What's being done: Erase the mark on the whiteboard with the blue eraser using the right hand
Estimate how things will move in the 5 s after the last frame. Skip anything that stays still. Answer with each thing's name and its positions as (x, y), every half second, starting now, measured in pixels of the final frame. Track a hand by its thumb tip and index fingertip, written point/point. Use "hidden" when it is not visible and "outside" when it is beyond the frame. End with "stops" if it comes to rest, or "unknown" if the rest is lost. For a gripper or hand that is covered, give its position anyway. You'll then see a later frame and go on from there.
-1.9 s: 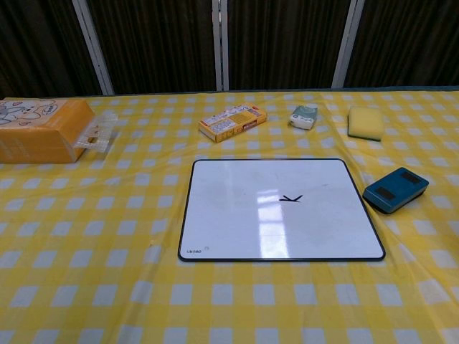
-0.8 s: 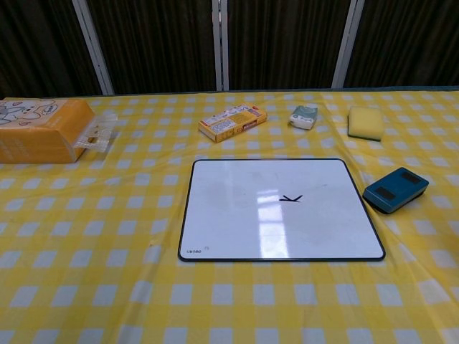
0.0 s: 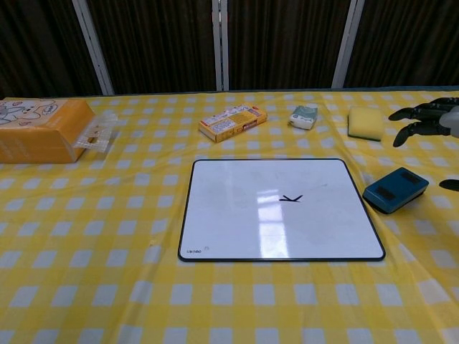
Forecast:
blue eraser: (396, 190) (396, 190) (396, 190) (396, 190) (396, 191) (392, 194) (371, 174) (324, 174) (267, 199) (248, 216) (262, 211)
right hand: (440, 184)/(395, 145) (420, 193)/(374, 158) (408, 202)/(366, 169) (408, 206)/(369, 176) (403, 209)/(369, 184) (391, 210)/(368, 187) (369, 191)/(348, 165) (323, 192)/(300, 164) (265, 218)/(242, 190) (246, 234)/(223, 208) (257, 228)/(237, 203)

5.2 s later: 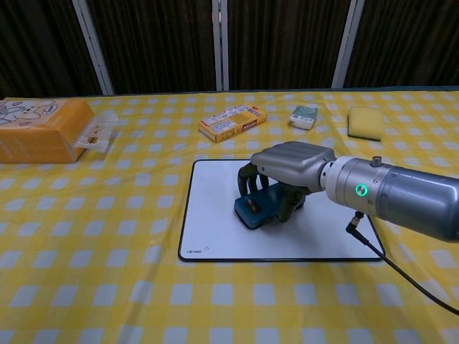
blue eraser: (270, 204) (315, 181) (327, 159) (260, 206) (248, 227) (257, 212) (284, 197) (282, 202) (286, 201) (326, 169) (382, 154)
right hand: (263, 221)/(245, 197) (309, 196)/(291, 173) (318, 174)/(303, 149) (255, 225)/(235, 197) (242, 245)/(222, 218) (250, 230)/(232, 203) (275, 214)/(259, 188) (273, 218)/(257, 192) (277, 217)/(262, 191) (316, 186)/(301, 159) (369, 169)/(356, 141)

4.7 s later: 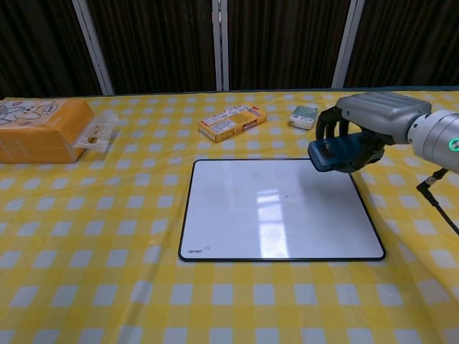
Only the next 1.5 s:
blue eraser: (345, 152) (406, 155) (424, 179) (403, 183)
right hand: (334, 169)/(320, 141) (392, 169)/(380, 140) (410, 193)/(398, 165) (426, 188)/(402, 130)

